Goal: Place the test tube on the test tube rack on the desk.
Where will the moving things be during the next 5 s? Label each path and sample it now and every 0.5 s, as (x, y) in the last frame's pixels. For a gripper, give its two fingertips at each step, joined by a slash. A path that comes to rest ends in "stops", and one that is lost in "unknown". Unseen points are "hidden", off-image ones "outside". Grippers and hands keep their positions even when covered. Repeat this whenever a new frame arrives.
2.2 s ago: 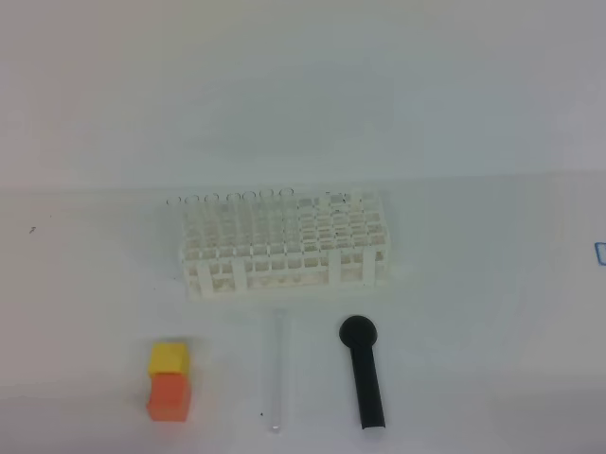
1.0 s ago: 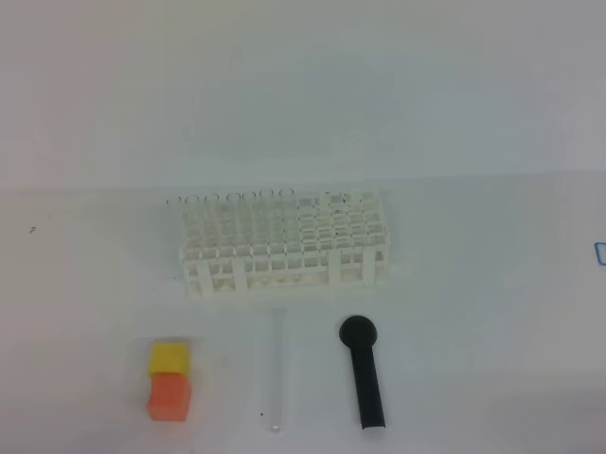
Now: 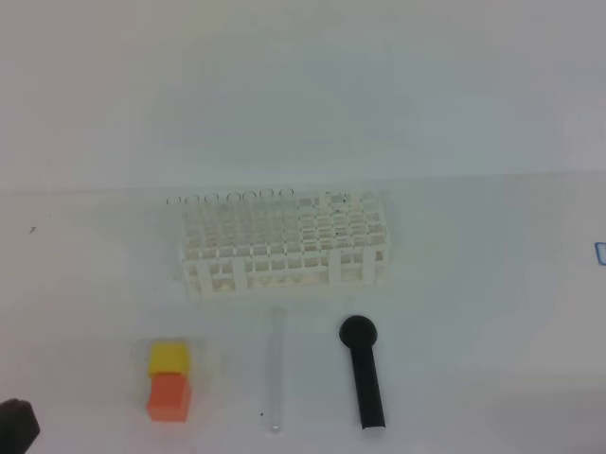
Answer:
left gripper: (17, 404)/(28, 410) (79, 360)/(88, 366) (150, 349)/(158, 354) (201, 370)/(214, 375) (202, 369)/(221, 375) (204, 370)/(223, 376) (198, 370)/(239, 370) (210, 385)/(263, 378) (243, 410)/(291, 399) (251, 398)/(296, 392) (249, 409)/(287, 407)

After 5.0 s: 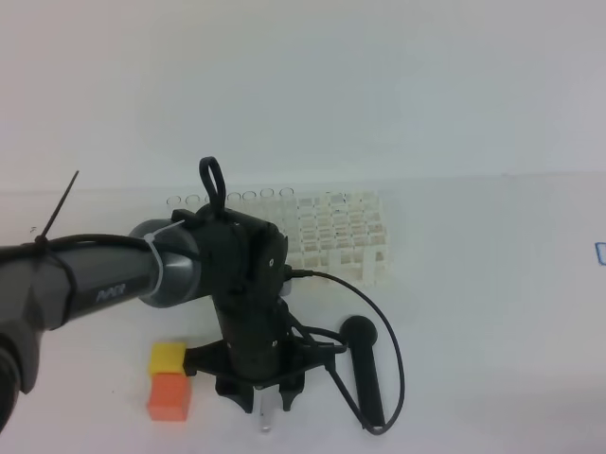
clear glass test tube: (270, 371) (280, 340) (297, 260) (289, 251) (305, 241) (326, 271) (300, 292) (268, 297) (269, 300) stops
left gripper: (249, 409)/(287, 407) (269, 381)/(287, 382) (285, 292)/(299, 299) (276, 288)/(292, 298) (292, 287)/(313, 300) (303, 307)/(321, 325) (287, 326)/(301, 347) (271, 333)/(281, 357) (272, 336)/(282, 359) stops
right gripper: outside outside outside outside outside outside outside (558, 380)/(551, 396) (473, 371)/(467, 387) (387, 362)/(382, 378) (343, 285)/(328, 327)

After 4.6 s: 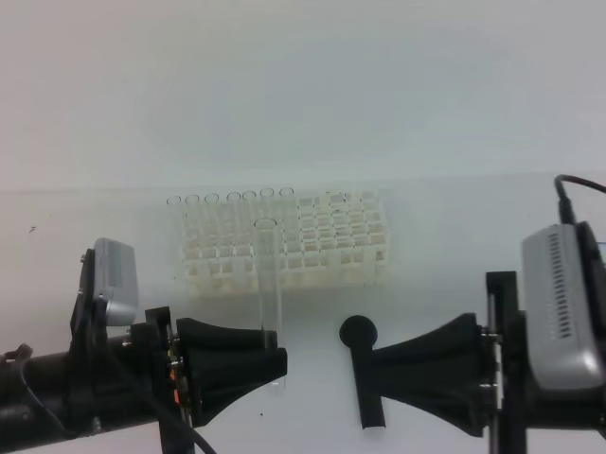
clear glass test tube: (271, 303) (271, 303) (271, 303) (271, 303) (268, 305) (311, 232) (353, 176) (360, 199) (359, 203) stops
left gripper: (274, 340)/(283, 361) (274, 340)/(283, 361) (274, 340)/(283, 361) (274, 340)/(283, 361) (272, 339)/(283, 360) (270, 345)/(279, 362) (252, 351)/(260, 366) (146, 356)/(158, 372) (46, 310)/(59, 325) (11, 277)/(24, 293) (16, 338)/(30, 352)
right gripper: (370, 360)/(365, 376) (336, 266)/(319, 315) (290, 245)/(275, 293) (252, 233)/(239, 273) (244, 245)/(238, 268) (293, 166)/(283, 192) (336, 108)/(323, 137) (337, 135)/(325, 164) (336, 139)/(323, 168) stops

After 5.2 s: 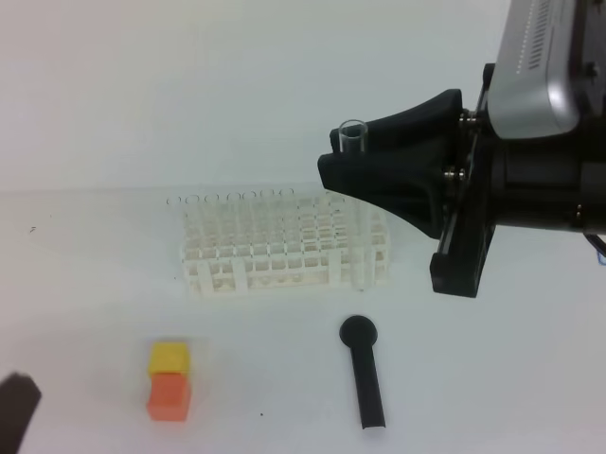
clear glass test tube: (358, 206) (351, 223) (351, 223) (350, 227) (350, 233) (351, 238) (353, 243) (354, 248) (353, 253) (356, 245) (366, 213)
left gripper: (19, 379)/(35, 392) outside outside outside (7, 445)/(17, 450) outside outside outside outside outside outside
right gripper: (334, 141)/(322, 170) (329, 154)/(317, 184) (328, 154)/(317, 184) (327, 157)/(316, 186) (326, 162)/(315, 192) (327, 168)/(316, 199) (327, 175)/(317, 206) (327, 180)/(317, 211) (325, 185)/(316, 215) (330, 176)/(319, 206) (346, 147)/(332, 173)

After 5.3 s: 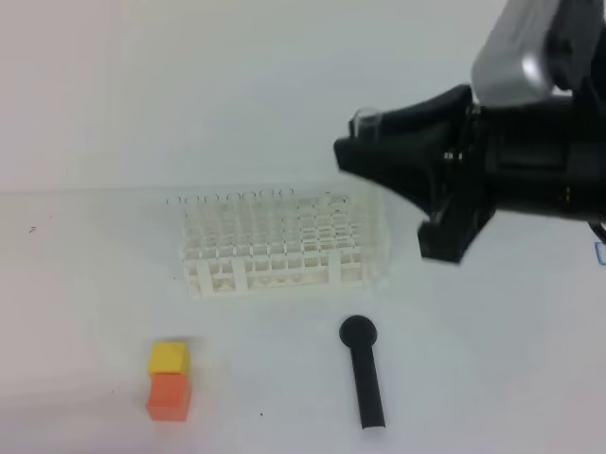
clear glass test tube: (371, 194) (427, 138) (369, 166) (328, 181) hidden hidden hidden (308, 236) stops
right gripper: (355, 129)/(339, 153) (423, 81)/(401, 97) (373, 111)/(353, 120) (332, 137)/(313, 144) (322, 162)/(303, 167) (319, 185)/(301, 191) (329, 196)/(291, 204) (368, 92)/(327, 101) (492, 94)/(469, 106) outside outside

